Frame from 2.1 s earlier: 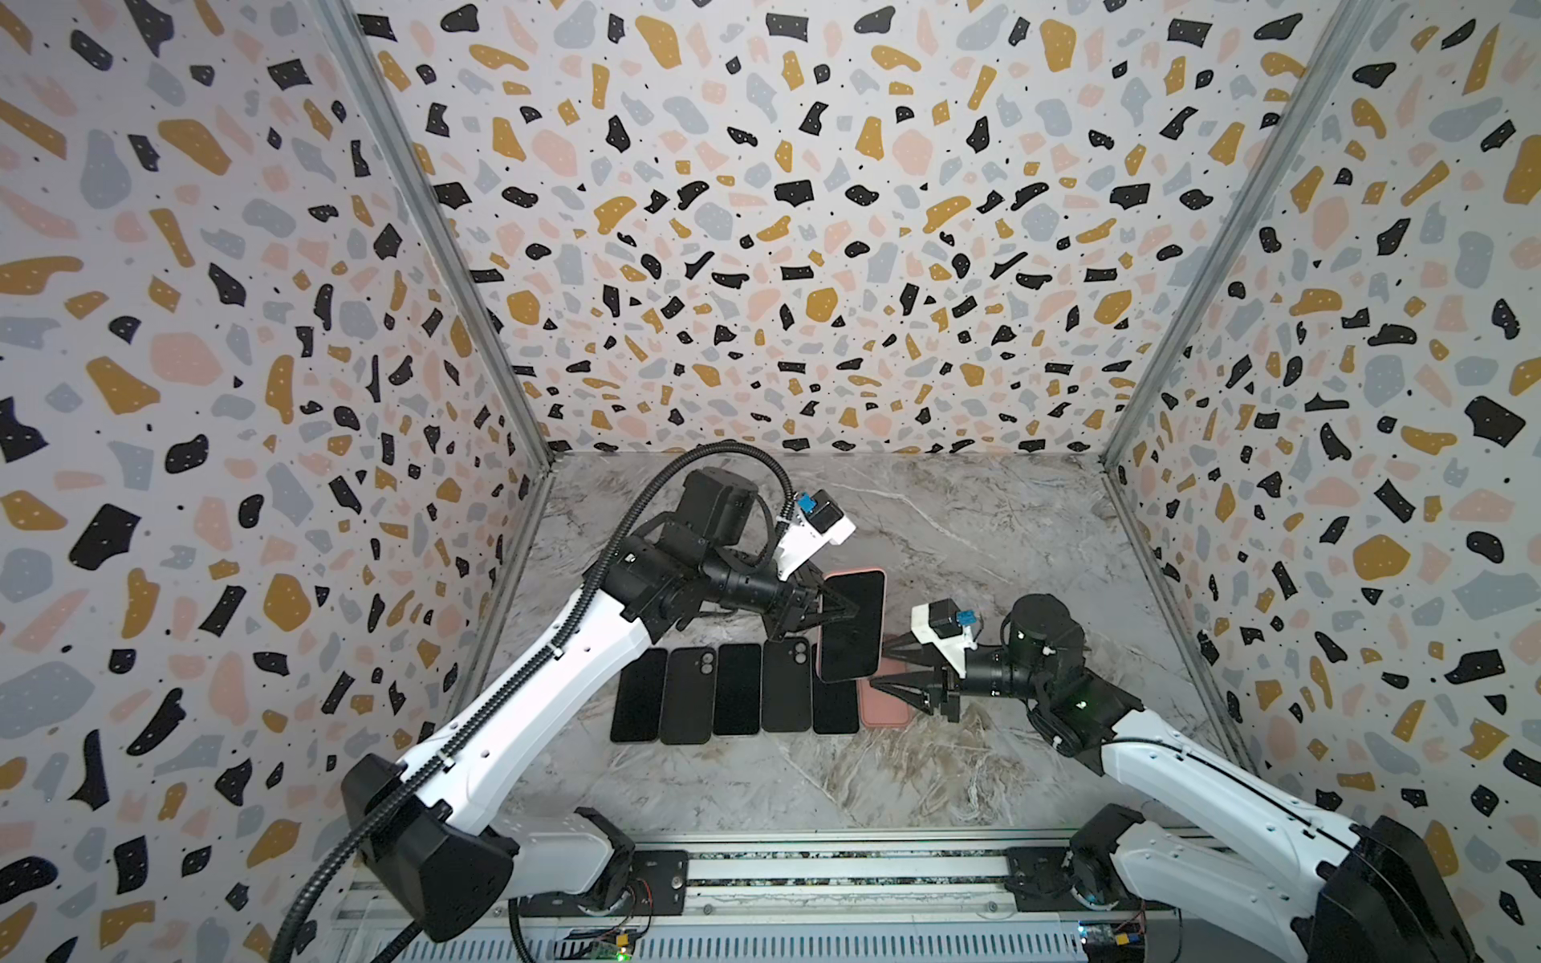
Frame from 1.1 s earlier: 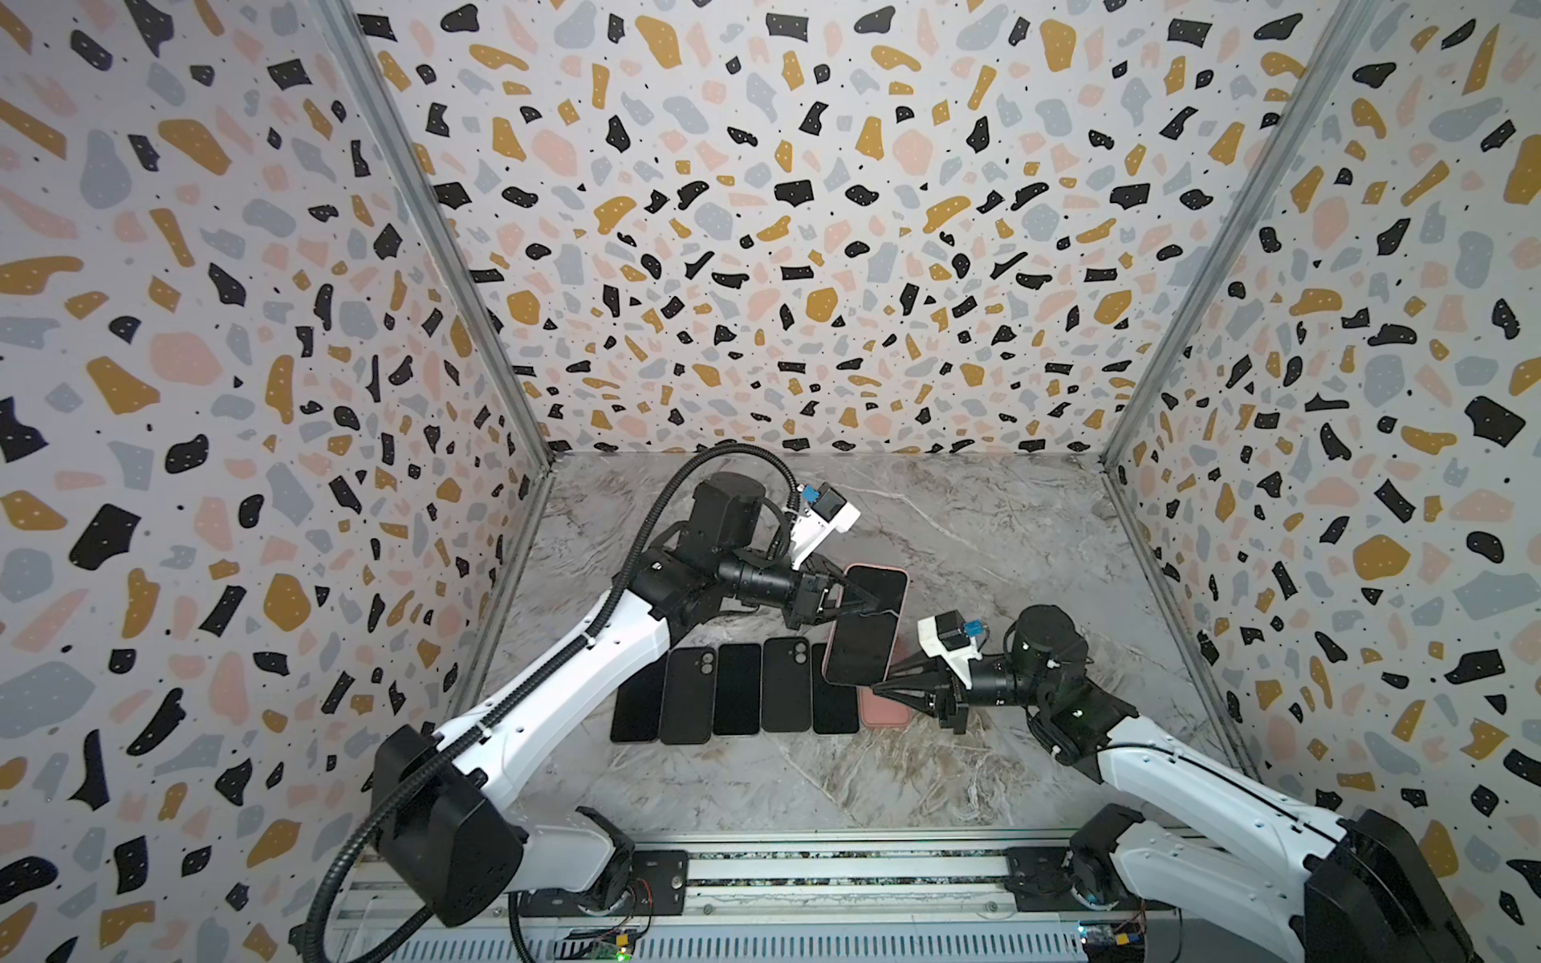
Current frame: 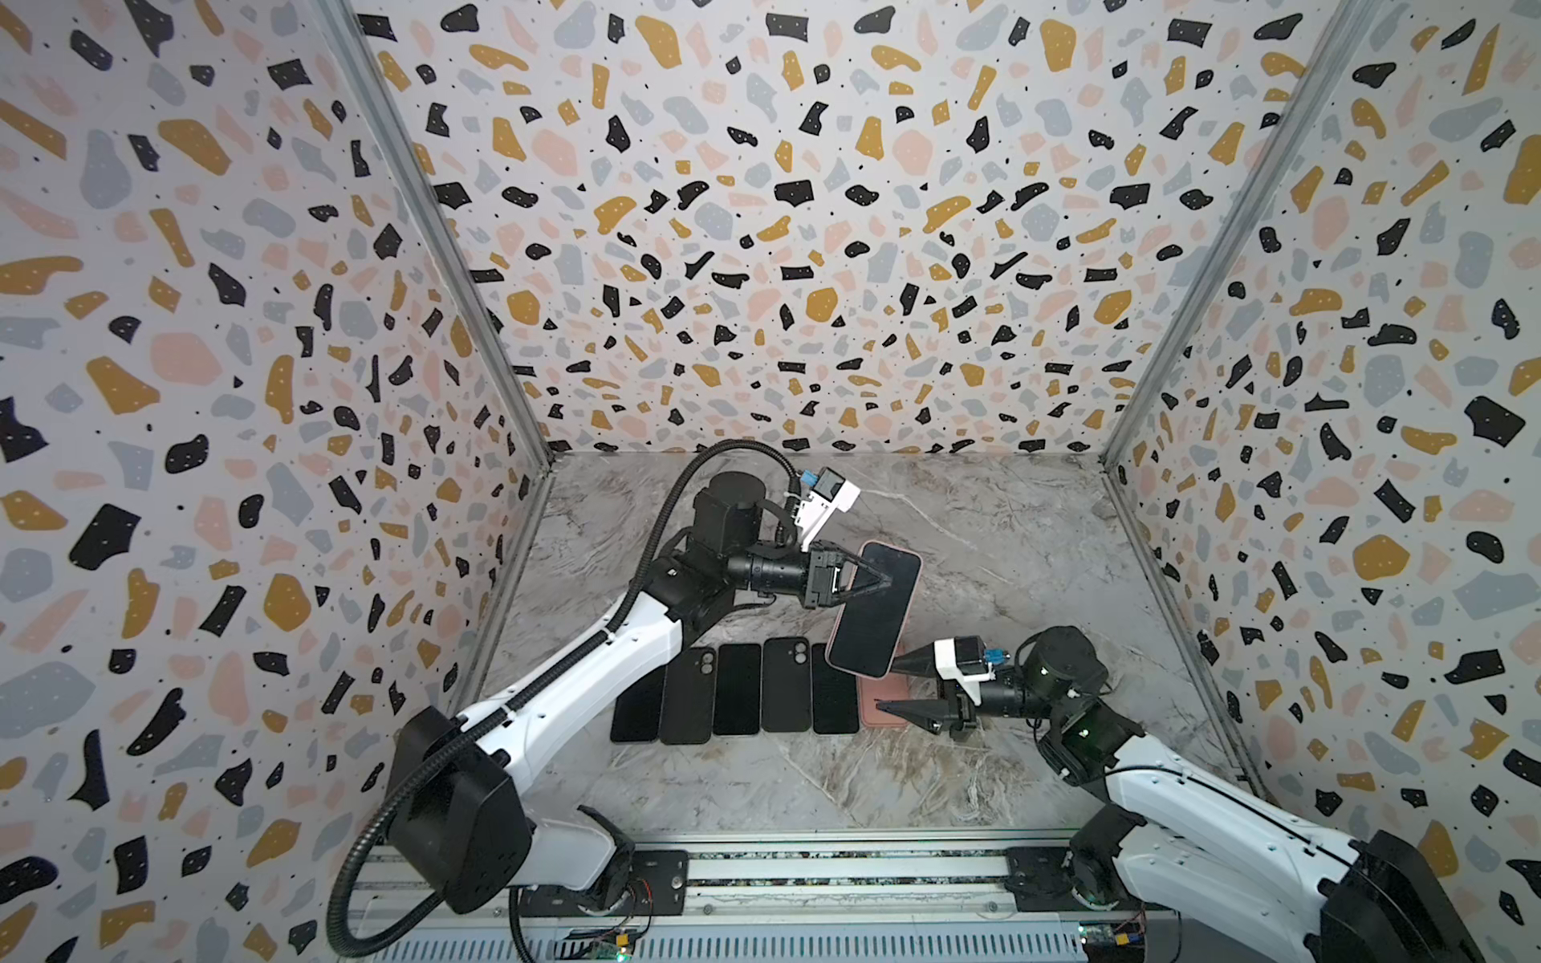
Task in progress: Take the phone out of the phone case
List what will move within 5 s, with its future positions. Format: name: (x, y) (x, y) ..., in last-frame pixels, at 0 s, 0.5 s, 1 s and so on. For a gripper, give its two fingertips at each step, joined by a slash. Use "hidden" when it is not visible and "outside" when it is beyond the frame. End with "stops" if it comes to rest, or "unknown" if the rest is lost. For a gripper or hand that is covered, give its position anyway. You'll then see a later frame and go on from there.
black smartphone: (874, 609) (872, 614) (871, 612) (877, 611) (878, 599) (880, 610) (886, 625) (895, 634) (901, 645) stops
pink phone case: (874, 609) (872, 614) (871, 612) (877, 611) (878, 599) (880, 610) (886, 625) (895, 634) (901, 645) stops
robot's left gripper: (887, 578)/(888, 579) (885, 583)/(886, 584) (889, 584)/(890, 585) (896, 584)/(897, 586) (893, 576)/(895, 578) (899, 588)/(900, 590) (896, 595)/(898, 595) (911, 608)/(912, 608) (901, 619)/(914, 615) (880, 621)/(902, 620) (880, 623)/(909, 635)
robot's right gripper: (877, 706)/(876, 671) (868, 695)/(866, 665) (867, 687)/(866, 677) (868, 689)/(867, 675) (869, 671)/(868, 661) (874, 647)/(874, 638) (884, 654)/(884, 652) (904, 665)/(905, 664) (906, 671)/(907, 671) (911, 681)/(911, 680) (913, 682)/(913, 682)

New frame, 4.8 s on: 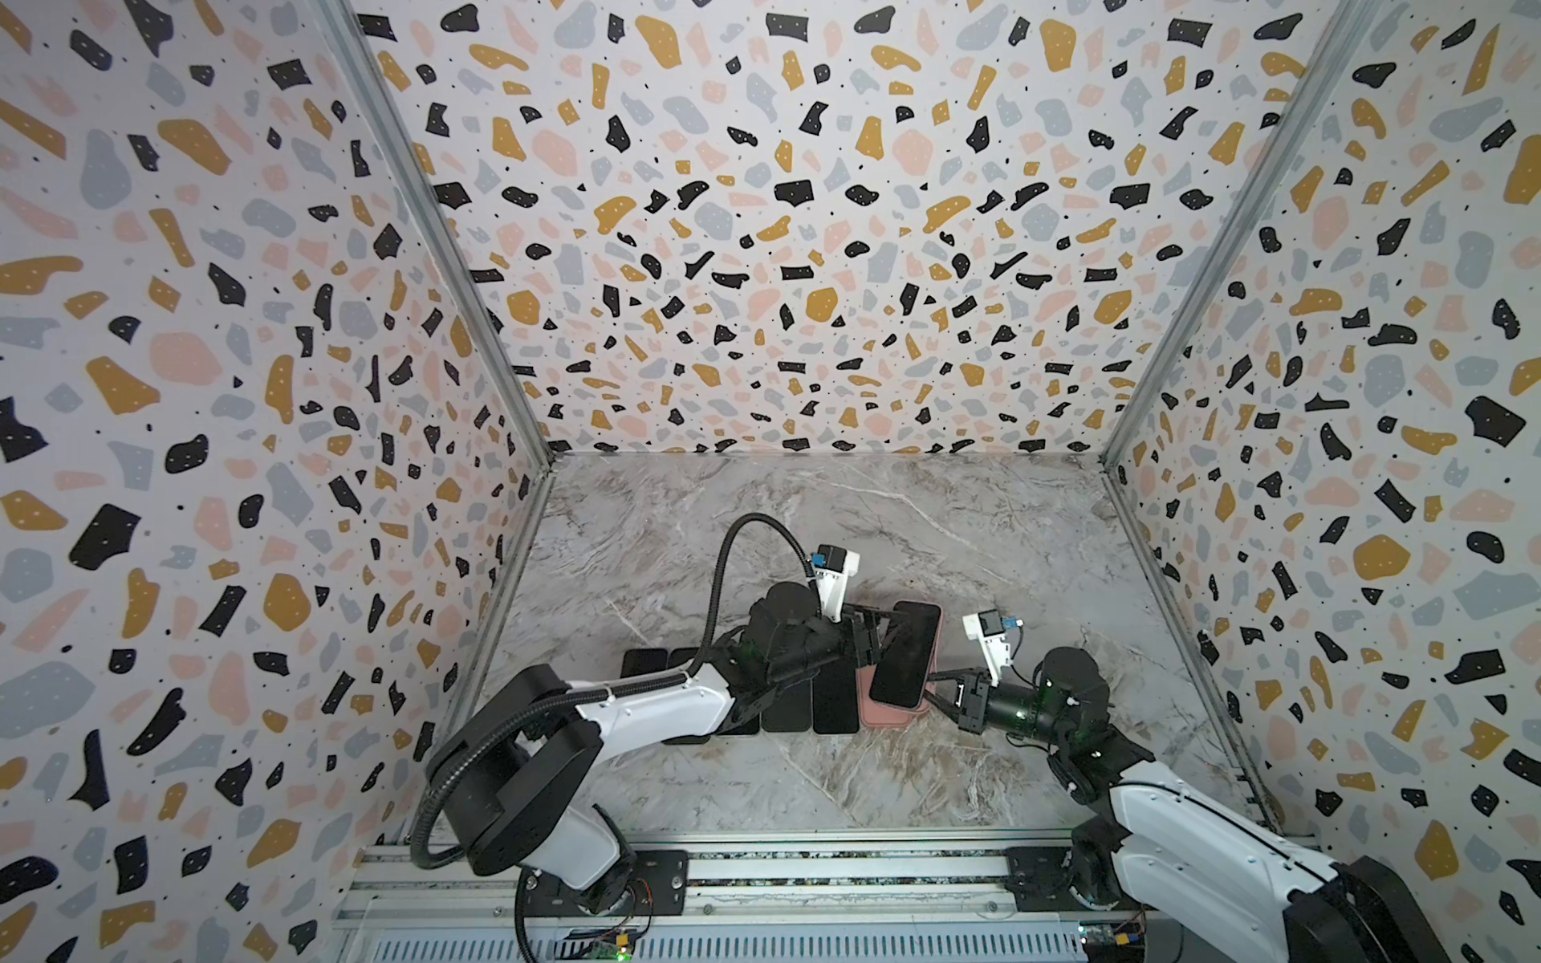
black smartphone: (903, 655) (904, 655) (905, 655) (906, 660) (907, 666) (901, 661) (895, 656) (922, 664) stops
pink phone case: (903, 655) (904, 655) (905, 655) (908, 660) (917, 664) (938, 650) (959, 636) (1050, 583) (1067, 577) stops
robot's left gripper: (881, 613)/(907, 619) (890, 645)/(922, 672) (900, 675)/(928, 713) (902, 673)/(918, 696) (907, 679)/(909, 682) (908, 672)/(910, 675) (902, 665)/(904, 668) (937, 675)/(939, 678) (955, 686)/(957, 688) stops
robot's right gripper: (912, 681)/(913, 681) (913, 684)/(913, 683) (914, 683)/(914, 683) (914, 683)/(914, 683) (915, 685)/(915, 685) (920, 684)/(920, 684) (953, 681)/(953, 681) (1054, 604)/(1055, 604) stops

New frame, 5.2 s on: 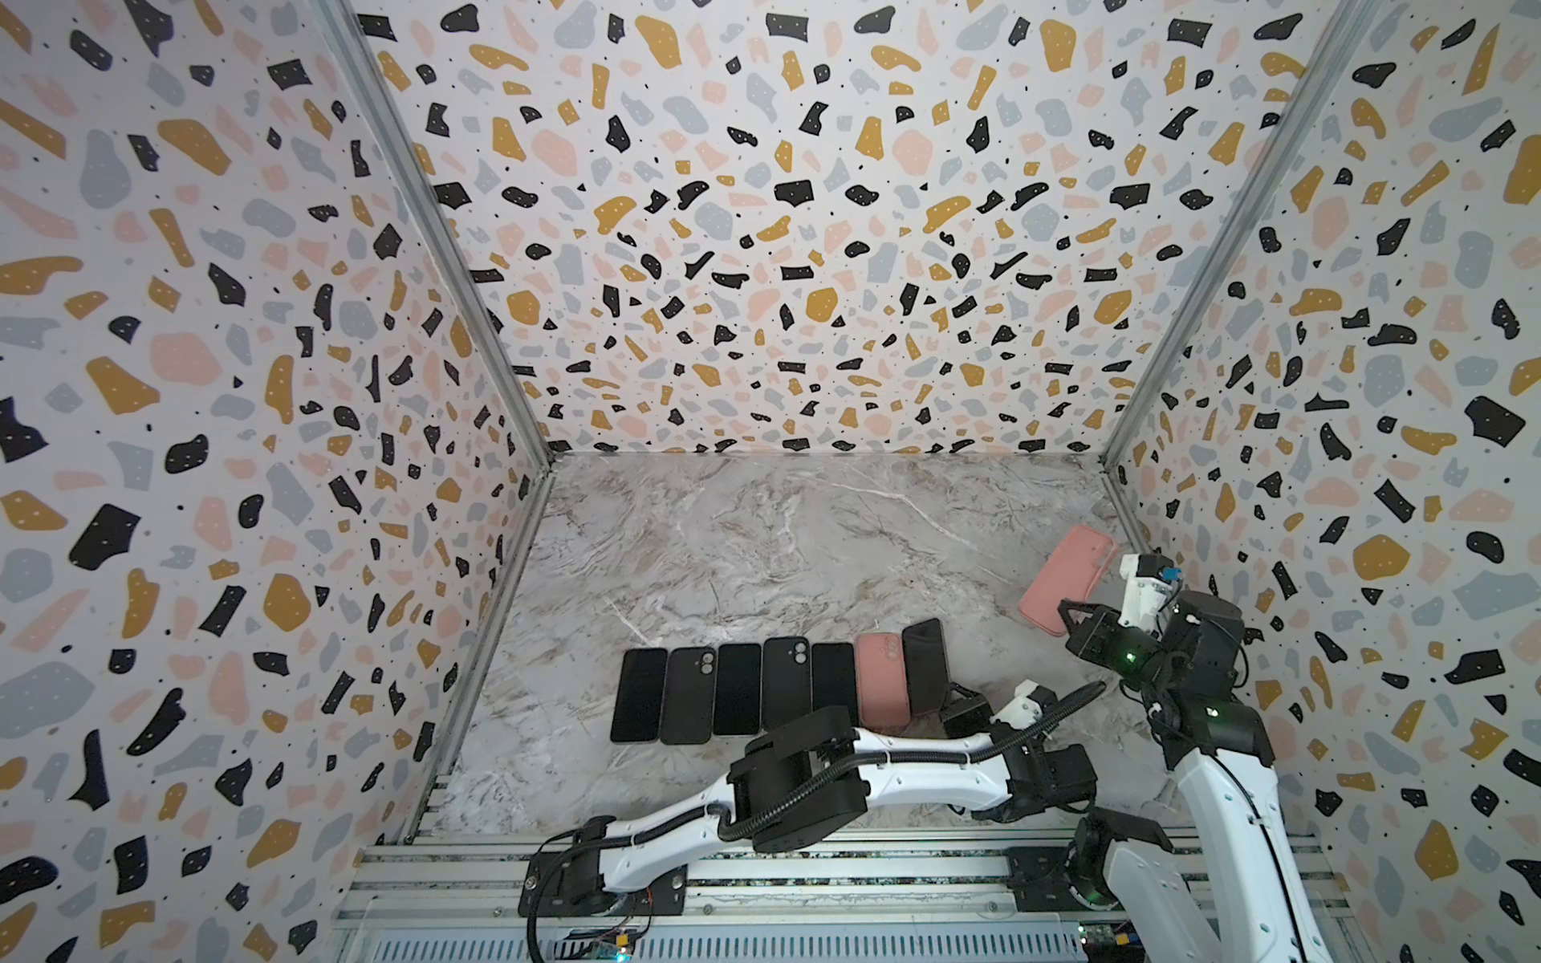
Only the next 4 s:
pink phone case: (1067, 580) (1071, 582) (1012, 613) (990, 633) (981, 647) (972, 662) stops
robot's left gripper: (953, 687)/(960, 700) (941, 678)/(962, 706) (806, 602)/(870, 624) (738, 573)/(812, 585) (740, 576)/(814, 590) (743, 577)/(815, 591) (746, 579)/(818, 594) (708, 591)/(779, 597) (588, 620)/(655, 602)
robot's right gripper: (1061, 605)/(1062, 605) (1066, 609)/(1067, 609) (1006, 638)/(1007, 638) (991, 665)/(992, 665) (988, 689)/(989, 689) (981, 687)/(982, 687) (956, 685)/(999, 681) (973, 607)/(1031, 610) (1013, 625)/(1075, 628)

